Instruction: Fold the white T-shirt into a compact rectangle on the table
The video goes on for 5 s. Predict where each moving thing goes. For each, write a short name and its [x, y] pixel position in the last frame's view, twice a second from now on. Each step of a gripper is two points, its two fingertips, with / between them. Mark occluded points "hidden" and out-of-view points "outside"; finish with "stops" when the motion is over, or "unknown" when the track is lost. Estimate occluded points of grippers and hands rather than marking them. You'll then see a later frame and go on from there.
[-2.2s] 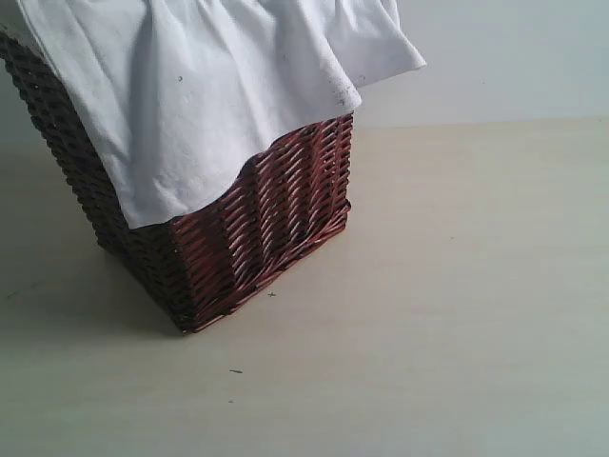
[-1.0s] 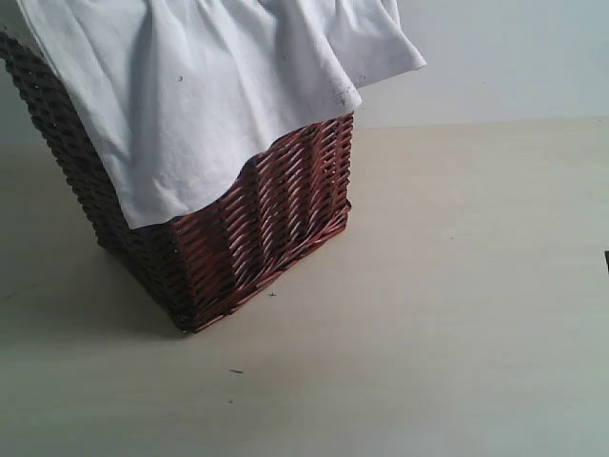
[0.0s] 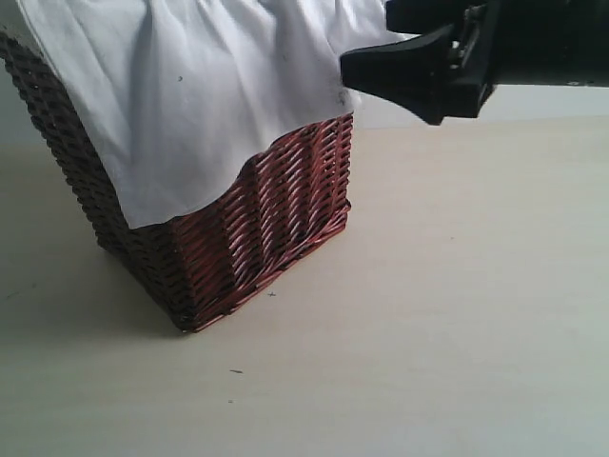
white T-shirt with red lettering: [205, 76] [193, 70] [186, 48] hidden hidden hidden [404, 105] [413, 139] [450, 140] [481, 134] [476, 121]
dark red wicker basket: [202, 143] [202, 143] [202, 143] [202, 143] [202, 146] [202, 146] [202, 146] [201, 147] [198, 153] [199, 161] [202, 162]
robot's right gripper: [282, 104]/[323, 47] [226, 132]/[252, 104] outside outside outside outside outside outside outside outside outside

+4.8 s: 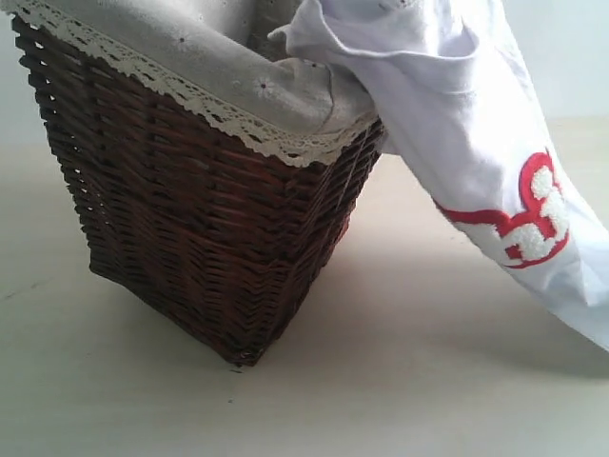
white T-shirt with red lettering: [490, 143] [454, 88] [419, 33] [490, 115] [561, 196] [590, 227] [590, 225] [590, 224] [590, 224] [566, 244] [536, 270]
dark red wicker basket: [207, 164] [195, 160] [183, 156] stops
robot's right gripper: outside outside outside outside outside outside outside [585, 47]/[604, 24] outside outside [570, 339]/[570, 339]

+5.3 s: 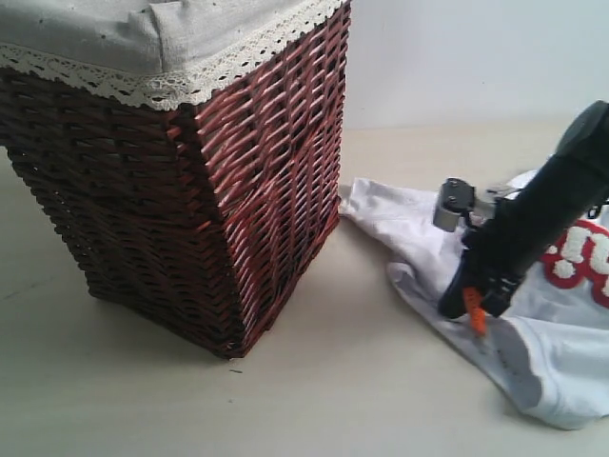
white T-shirt with red lettering: [519, 286] [514, 290] [514, 290] [514, 290] [514, 290] [517, 291] [533, 297] [542, 300] [542, 300] [537, 303] [493, 316]
robot's right gripper: [423, 337]/[423, 337] [410, 219]/[411, 217] [593, 308]/[604, 287] [595, 324]/[601, 313] outside outside outside outside [604, 307]/outside [560, 389]/[560, 388] [425, 417]/[425, 416]

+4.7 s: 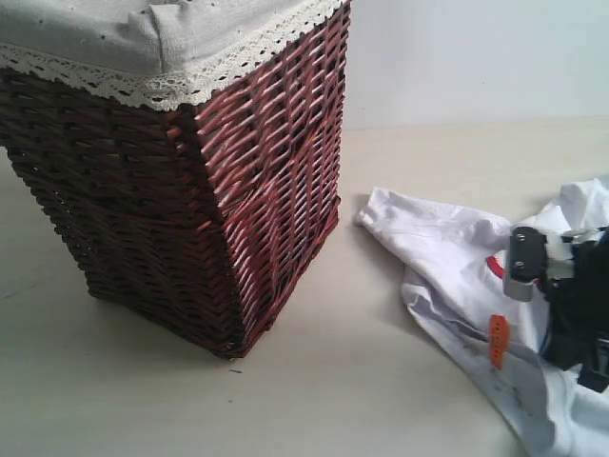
white T-shirt with red lettering: [533, 305] [466, 324] [466, 324] [466, 324] [466, 324] [469, 322] [485, 305] [504, 287] [500, 294] [497, 301] [485, 312]
robot's right gripper: [524, 398]/[524, 397] [368, 410]/[368, 409] [451, 311]/[460, 277] outside outside [597, 280]/[598, 275] [601, 87]/[605, 84] [583, 207]/[584, 202] outside outside [489, 329]/[489, 328]

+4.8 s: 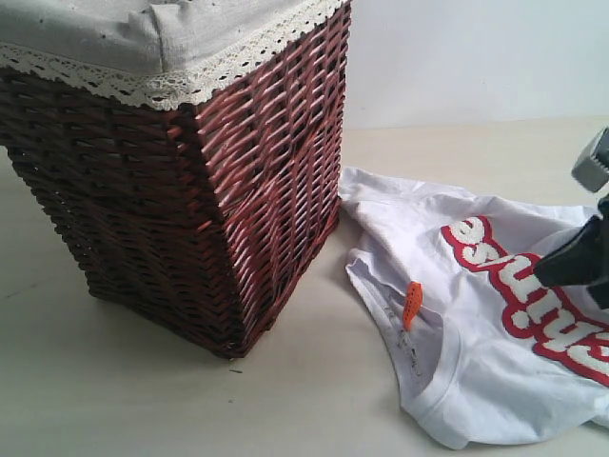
white T-shirt with red lettering: [495, 305] [471, 323] [451, 338] [449, 340] [446, 342] [445, 343] [445, 343] [445, 343] [445, 343] [442, 337] [433, 319]
dark red wicker basket: [183, 156] [183, 156] [183, 156] [183, 156] [183, 156] [167, 139] [200, 110] [227, 101] [232, 114] [224, 125] [224, 111]
robot's right gripper: [504, 289]/[505, 288] [444, 379]/[444, 379] outside [355, 320]/[362, 298] [184, 359]/[184, 358] [90, 314]/[91, 314] [166, 189]/[167, 189] [224, 164]/[224, 164] [224, 206]/[225, 205] [245, 267]/[245, 267] [215, 206]/[215, 206]

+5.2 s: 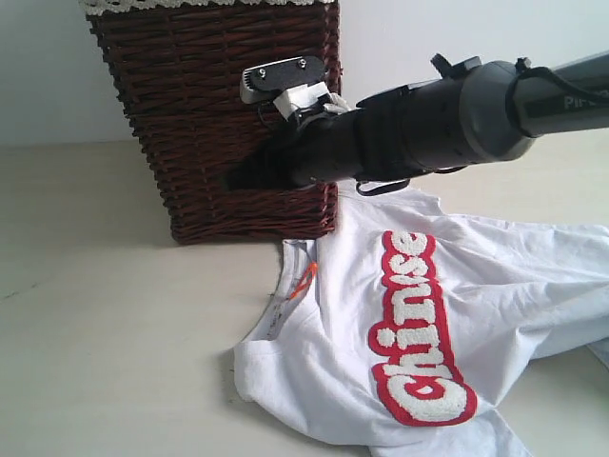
white T-shirt with red lettering: [428, 309] [428, 309] [430, 308] [442, 324] stops
dark red wicker basket: [226, 107] [226, 107] [226, 107] [214, 115] stops
robot's left gripper: outside outside outside outside outside outside outside outside [87, 197]/[87, 197] [166, 210]/[166, 210] [286, 173]/[287, 174]
robot's right gripper: [211, 201]/[211, 201] [161, 243]/[162, 242] [318, 396]/[318, 396] [327, 396]/[327, 396] outside outside outside outside [560, 232]/[561, 232] [547, 250]/[547, 250] [494, 318]/[495, 318]

